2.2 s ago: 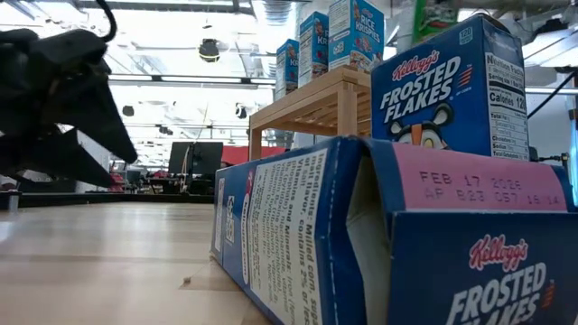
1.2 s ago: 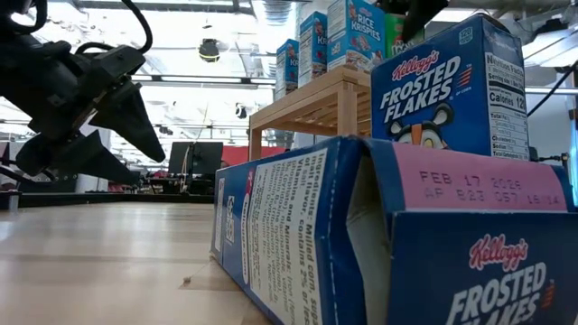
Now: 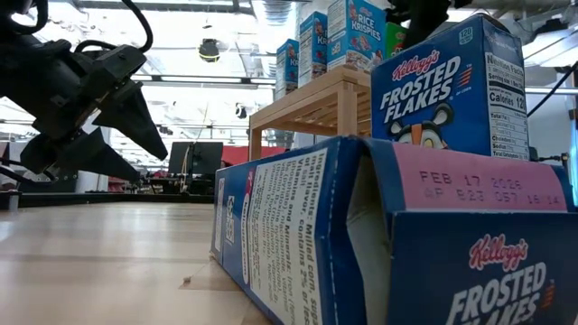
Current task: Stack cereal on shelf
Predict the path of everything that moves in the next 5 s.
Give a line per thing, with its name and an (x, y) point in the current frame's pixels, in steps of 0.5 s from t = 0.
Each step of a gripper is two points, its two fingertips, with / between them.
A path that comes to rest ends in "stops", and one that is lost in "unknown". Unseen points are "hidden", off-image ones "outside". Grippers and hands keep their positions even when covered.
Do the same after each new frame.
robot's left gripper: (143, 175)/(167, 154) (145, 173)/(169, 152) (145, 173)/(169, 152) (146, 171)/(171, 149) (146, 171)/(171, 149) (145, 172)/(171, 150) (145, 173)/(171, 150) (153, 174)/(181, 154) (152, 179)/(180, 158) stops
robot's right gripper: (405, 65)/(384, 71) (406, 65)/(384, 71) (407, 65)/(386, 71) (408, 67)/(388, 73) (404, 57)/(386, 60) (406, 40)/(389, 44) outside (444, 17)/(443, 25) (426, 77)/(426, 78) (404, 95)/(404, 95) (424, 73)/(424, 74)

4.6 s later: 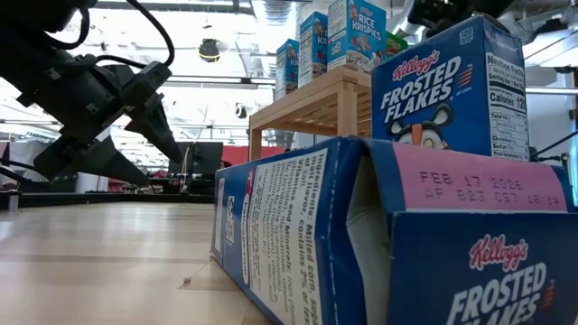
blue Frosted Flakes box: (452, 144) (452, 144) (452, 144) (452, 144) (450, 144) (443, 144) (446, 144) (456, 143) (465, 142) stops
robot's left gripper: (153, 180)/(182, 159) (150, 184)/(179, 164) (149, 188)/(176, 170) (144, 193)/(166, 180) (142, 197)/(157, 186) (132, 197)/(142, 185) (136, 193)/(147, 182) (136, 193)/(146, 182) (139, 190)/(151, 179) stops
robot's right gripper: (402, 97)/(402, 97) (437, 60)/(436, 63) (524, 1)/(507, 41) (543, 19)/(526, 68) outside/(464, 47) (412, 47)/(419, 93) (410, 54)/(422, 92) (440, 37)/(442, 86) (454, 35)/(458, 86) (452, 23)/(457, 83) (527, 10)/(528, 71)

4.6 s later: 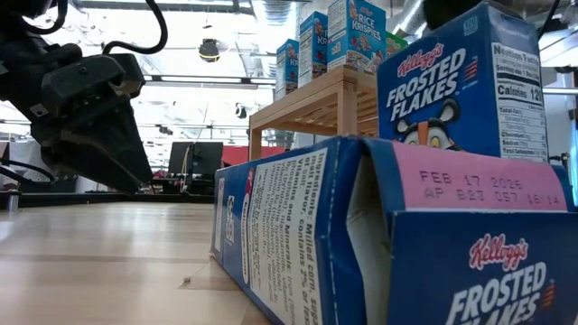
robot's left gripper: (139, 191)/(151, 179) (139, 191)/(151, 179) (141, 188)/(155, 176) (141, 189)/(155, 176) (142, 188)/(156, 174) (141, 190)/(159, 175) (139, 193)/(156, 178) (140, 192)/(155, 179) (140, 199)/(158, 185) (140, 202)/(161, 188) (143, 200)/(166, 184)
robot's right gripper: (474, 4)/(476, 74) outside/(539, 67) outside/(494, 42) outside/(462, 53) (433, 12)/(443, 68) (430, 3)/(445, 62) outside outside outside (576, 128)/outside (558, 60)/(560, 109)

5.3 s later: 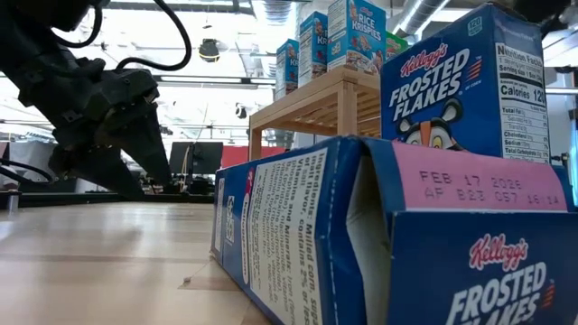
blue Frosted Flakes box: (467, 142) (467, 142) (466, 138) (473, 135) (476, 136) (475, 138) (474, 140) (458, 14) hidden hidden (423, 0)
robot's right gripper: outside/(517, 65) (416, 11)/(439, 70) (396, 58)/(428, 101) (428, 80)/(449, 113) (439, 84)/(455, 112) (438, 87)/(453, 111) (437, 93)/(445, 107) (432, 1)/(428, 19) outside outside outside

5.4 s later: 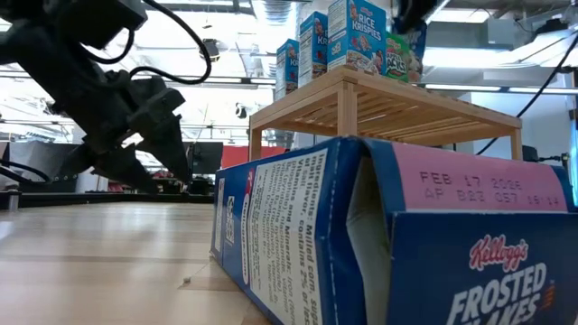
blue Frosted Flakes box: (404, 50) hidden hidden (397, 70) (395, 71) (391, 71) hidden hidden hidden hidden hidden
robot's left gripper: (161, 191)/(189, 180) (169, 190)/(197, 180) (170, 192)/(196, 182) (173, 190)/(200, 181) (173, 190)/(201, 181) (174, 187)/(202, 179) (174, 187)/(202, 179) (174, 186)/(202, 179) (174, 186)/(202, 179) (174, 187)/(201, 179) (209, 168)/(233, 149)
robot's right gripper: (400, 39)/(395, 38) (385, 64)/(379, 65) (385, 78)/(379, 80) (394, 70)/(385, 72) (391, 73)/(381, 74) (389, 82)/(379, 83) (390, 84)/(374, 85) (385, 83)/(370, 84) (383, 82)/(364, 83) (380, 74)/(366, 72) (395, 20)/(386, 21)

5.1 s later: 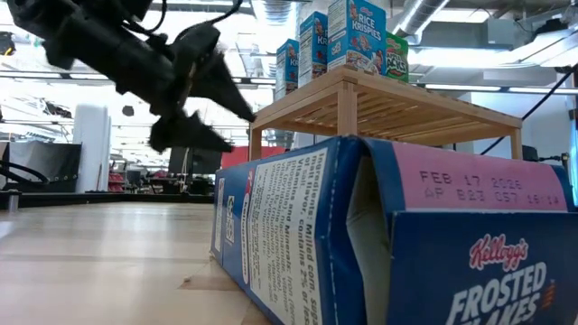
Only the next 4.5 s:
Frosted Flakes box with pink flap: (388, 239) (388, 239) (388, 239) (388, 239) (388, 239) (379, 151) (370, 149) (361, 148) (329, 151) (335, 159)
robot's left gripper: (227, 154)/(248, 129) (231, 209)/(253, 182) (205, 242)/(228, 220) (236, 166)/(249, 119) (238, 116)/(218, 68) (305, 180)/(311, 156) (291, 204)/(302, 197) (272, 222)/(275, 220) (264, 231)/(266, 231) (273, 221)/(275, 220)
robot's right gripper: outside/(391, 5) outside outside outside outside outside outside outside outside/(405, 10) outside/(369, 32)

